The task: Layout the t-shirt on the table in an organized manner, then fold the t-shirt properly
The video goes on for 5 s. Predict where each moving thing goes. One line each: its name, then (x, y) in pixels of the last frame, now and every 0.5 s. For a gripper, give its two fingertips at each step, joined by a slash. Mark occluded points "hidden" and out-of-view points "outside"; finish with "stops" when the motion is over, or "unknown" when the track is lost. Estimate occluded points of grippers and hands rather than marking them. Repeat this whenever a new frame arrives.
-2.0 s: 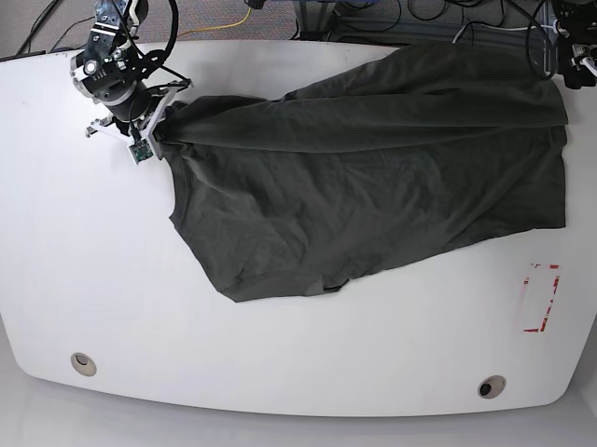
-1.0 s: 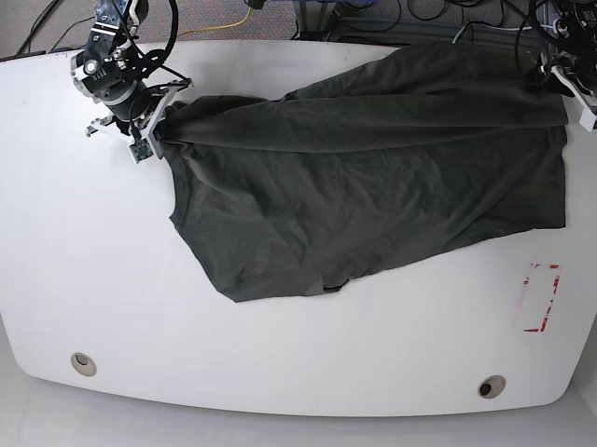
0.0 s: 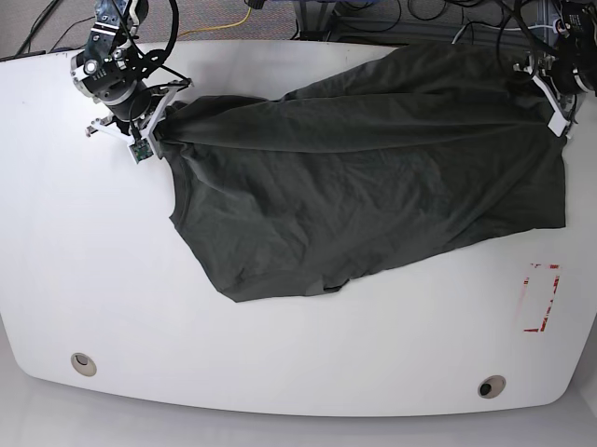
dark grey t-shirt: (366, 170) (365, 170) (340, 205) (368, 275) (354, 371) (326, 399) (314, 300) (305, 220) (310, 194) (315, 168) (315, 166)
robot's left gripper: (517, 97)/(509, 95) (513, 105)/(512, 105) (545, 212)/(544, 211) (576, 332)/(575, 332) outside outside/(595, 442) (540, 301)/(539, 301) (531, 198)/(530, 198) (538, 146)/(537, 146) (549, 135)/(548, 135) (558, 135)/(547, 131)
robot's right gripper: (161, 141)/(159, 142) (160, 154)/(158, 154) (147, 216)/(145, 217) (107, 311)/(105, 312) (69, 411)/(67, 412) (23, 429)/(21, 429) (55, 279)/(53, 280) (87, 182)/(85, 183) (96, 139)/(94, 140) (101, 119)/(99, 120) (107, 110)/(93, 115)

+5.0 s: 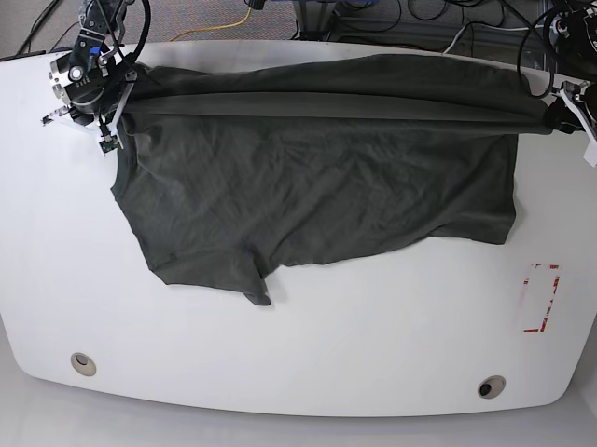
dark grey t-shirt: (315, 166) (312, 162) (312, 162) (312, 162) (312, 162) (313, 165) (314, 172) (312, 187) (311, 204) stops
robot's left gripper: (558, 135)/(547, 131) (580, 154)/(557, 145) outside/(583, 203) (519, 240)/(514, 239) (448, 233)/(446, 232) (461, 195)/(459, 193) (453, 217)/(450, 216) (446, 247)/(444, 246) (445, 255)/(443, 255) (468, 270)/(466, 269) (514, 231)/(504, 227)
robot's right gripper: (107, 110)/(93, 115) (116, 91)/(65, 109) (105, 146)/(58, 154) (147, 204)/(130, 209) (171, 203)/(169, 203) (176, 190)/(174, 190) (184, 204)/(182, 204) (182, 228)/(180, 228) (177, 248)/(174, 249) (159, 264)/(126, 272) (123, 179)/(78, 179)

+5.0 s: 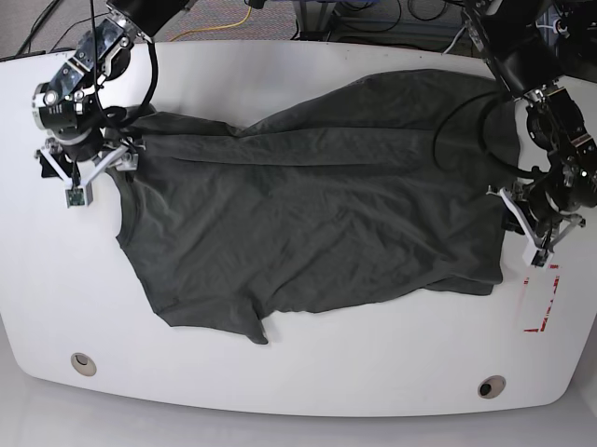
robot's left gripper: (514, 231)/(504, 227) (542, 191)/(520, 186) (547, 168)/(525, 163) (552, 164)/(530, 160) (551, 159)/(530, 155) (553, 135)/(531, 130) (549, 112)/(522, 106) (527, 106)/(502, 102) (510, 111)/(485, 104) (502, 102)/(485, 96) (488, 99)/(486, 98)
robot's right gripper: (123, 179)/(78, 179) (131, 141)/(89, 139) (128, 130)/(90, 124) (126, 128)/(94, 122) (141, 134)/(116, 131) (133, 131)/(129, 131) (133, 131)/(129, 131) (133, 131)/(129, 131) (133, 131)/(129, 131) (132, 131)/(129, 131) (129, 136)/(126, 136)

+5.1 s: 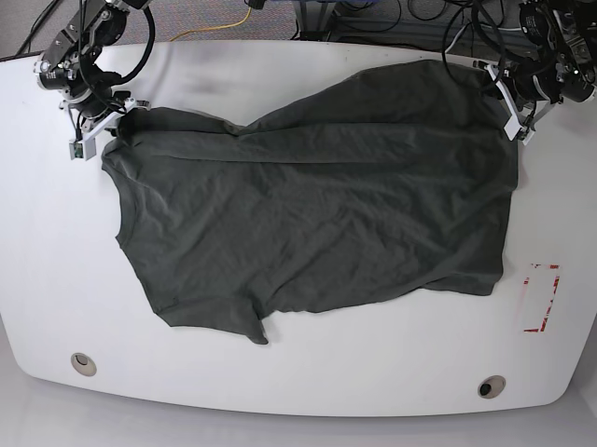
dark grey t-shirt: (311, 202) (303, 214) (297, 240) (294, 292) (312, 369) (312, 402) (312, 375) (305, 310) (300, 250) (315, 215) (329, 187)
robot's left gripper: (489, 99)/(488, 99) (496, 158)/(494, 157) (532, 234)/(530, 233) (539, 359)/(538, 359) outside outside (569, 434)/(568, 434) (549, 331)/(548, 330) (538, 236)/(537, 235) (543, 154)/(541, 154) (555, 125)/(554, 125)
robot's right gripper: (127, 140)/(123, 139) (114, 165)/(110, 165) (86, 213)/(82, 213) (55, 307)/(51, 307) (27, 404)/(23, 404) outside (18, 414)/(14, 415) (66, 297)/(62, 298) (106, 202)/(102, 203) (135, 137)/(132, 139) (142, 118)/(138, 119)

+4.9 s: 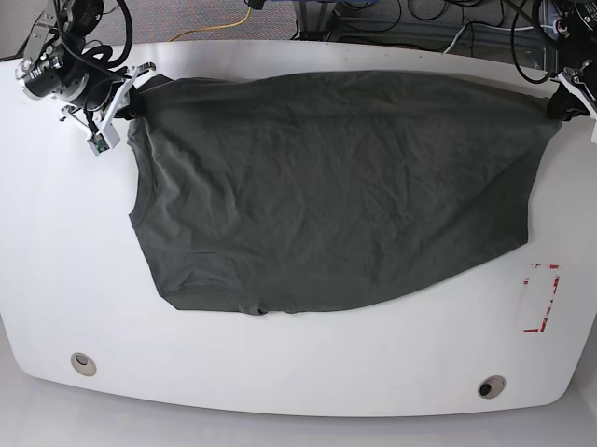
dark grey t-shirt: (328, 187) (328, 191) (323, 203) (323, 202) (323, 201) (323, 201) (323, 201) (323, 201) (323, 200) (324, 206) (326, 212)
robot's left gripper: (554, 124)/(553, 124) (561, 147)/(559, 146) (552, 180)/(551, 179) (555, 179)/(551, 179) (564, 183)/(545, 181) (570, 184)/(550, 182) (577, 186)/(557, 184) stops
robot's right gripper: (142, 116)/(138, 118) (137, 139)/(133, 141) (136, 168)/(133, 169) (149, 177)/(115, 182) (148, 138)/(109, 146) (174, 108)/(140, 112) (184, 110)/(151, 113) (216, 105)/(189, 110) (207, 97)/(206, 97) (206, 140)/(205, 141) (208, 211)/(207, 212)

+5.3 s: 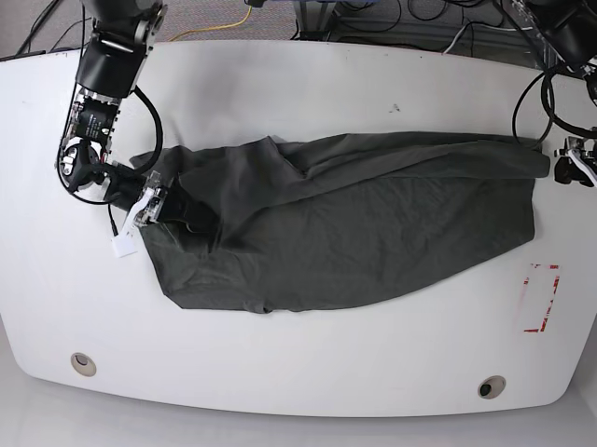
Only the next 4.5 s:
robot's left gripper: (579, 188)/(559, 185) (582, 192)/(561, 189) (581, 193)/(560, 189) (581, 193)/(560, 190) (581, 194)/(560, 190) (581, 193)/(560, 190) (578, 201)/(557, 197) (577, 204)/(556, 200) (547, 212)/(526, 204) (593, 164)/(567, 164)
robot's right gripper: (209, 232)/(199, 232) (201, 192)/(177, 192) (203, 198)/(169, 202) (214, 188)/(183, 191) (215, 193)/(183, 198) (188, 195)/(154, 202) (149, 181)/(108, 194) (167, 166)/(125, 184) (176, 163)/(134, 180) (175, 163)/(133, 180)

